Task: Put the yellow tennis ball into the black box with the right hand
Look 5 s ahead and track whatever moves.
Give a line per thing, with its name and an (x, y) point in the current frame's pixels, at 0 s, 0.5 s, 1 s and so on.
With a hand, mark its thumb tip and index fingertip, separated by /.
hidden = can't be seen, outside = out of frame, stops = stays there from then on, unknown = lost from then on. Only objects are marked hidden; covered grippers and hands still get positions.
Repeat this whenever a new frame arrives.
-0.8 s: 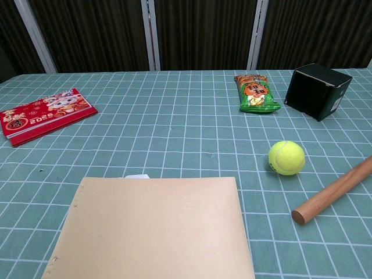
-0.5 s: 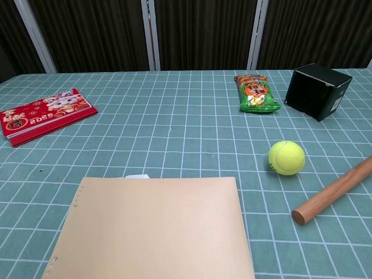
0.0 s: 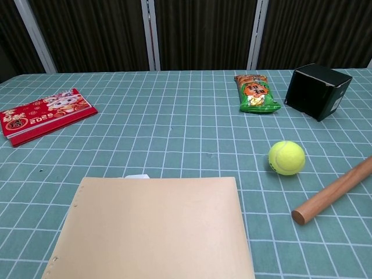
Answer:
yellow tennis ball: (287, 158) (287, 158) (287, 158) (286, 158) (285, 150) (287, 146) (289, 140) (292, 133) (298, 127) (301, 122) (305, 119)
right robot hand: outside outside (329, 180)/(305, 176) (289, 183)/(273, 180) (281, 170)/(267, 166) (281, 156)/(267, 148) (285, 151)/(269, 142) (290, 147)/(274, 137) (298, 139)/(282, 130) (301, 133)/(285, 125) (300, 130)/(285, 122)
left robot hand: outside outside (0, 132)/(6, 110) (0, 136)/(10, 114) (0, 139)/(12, 116) (0, 141)/(14, 119) (0, 142)/(16, 120) (0, 143)/(18, 122) (0, 145)/(19, 123) (0, 146)/(20, 124) (0, 148)/(22, 127)

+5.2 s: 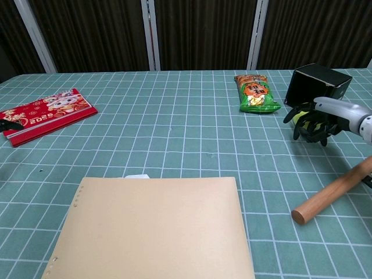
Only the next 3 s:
yellow tennis ball: (307, 119) (307, 110) (305, 105) (308, 95) stops
right robot hand: (300, 129)/(285, 121) (302, 125)/(287, 118) (307, 121)/(292, 114) (307, 117)/(292, 96) (306, 109)/(293, 88) (308, 113)/(289, 87) outside
left robot hand: (0, 149)/(24, 128) (0, 150)/(23, 130) (0, 152)/(24, 131) (0, 152)/(24, 132) (0, 151)/(23, 131) (0, 147)/(22, 125) (0, 131)/(10, 107)

